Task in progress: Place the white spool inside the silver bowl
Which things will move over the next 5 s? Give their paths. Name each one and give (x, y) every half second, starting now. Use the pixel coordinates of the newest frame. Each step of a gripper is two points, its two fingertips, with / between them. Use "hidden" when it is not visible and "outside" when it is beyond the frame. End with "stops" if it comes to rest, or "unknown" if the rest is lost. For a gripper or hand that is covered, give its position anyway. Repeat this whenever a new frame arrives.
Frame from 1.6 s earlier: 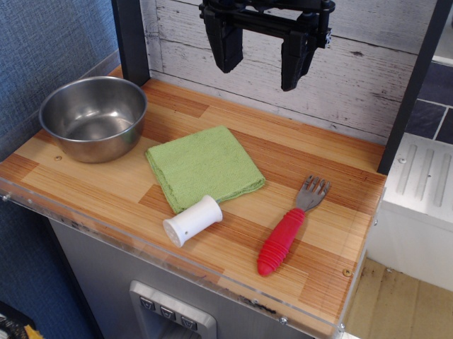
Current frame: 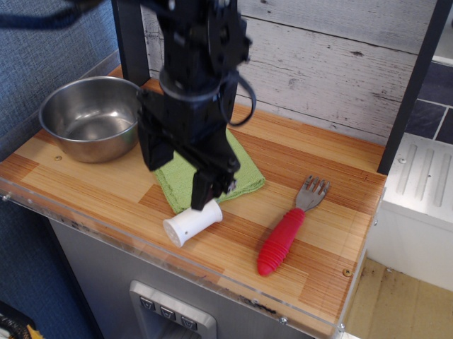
white spool: (193, 221) (193, 221) (193, 221) (191, 220) (189, 216) (181, 169) (168, 98) (127, 56) (111, 79) (99, 102) (93, 117)
black robot gripper: (153, 169)/(197, 209) (158, 189)/(198, 231) (163, 210)/(199, 254) (165, 216)/(194, 252) (165, 215)/(189, 243) (160, 172)/(186, 194) (149, 105)/(178, 117) (113, 66)/(140, 75) (95, 88)/(124, 97) (83, 109)/(112, 118) (78, 126)/(106, 132)

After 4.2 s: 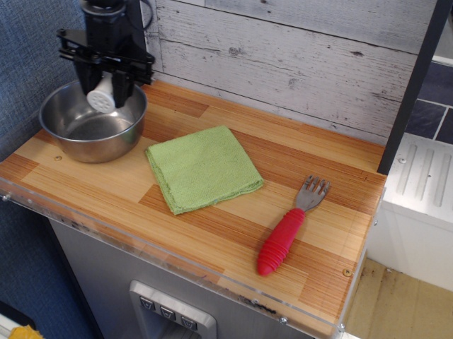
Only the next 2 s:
white spool: (107, 90) (94, 110) (94, 121) (94, 126) (93, 126)
black robot gripper: (89, 97)/(120, 107) (79, 117)/(107, 125) (79, 130)/(108, 136) (75, 135)/(113, 139) (67, 117)/(114, 123)

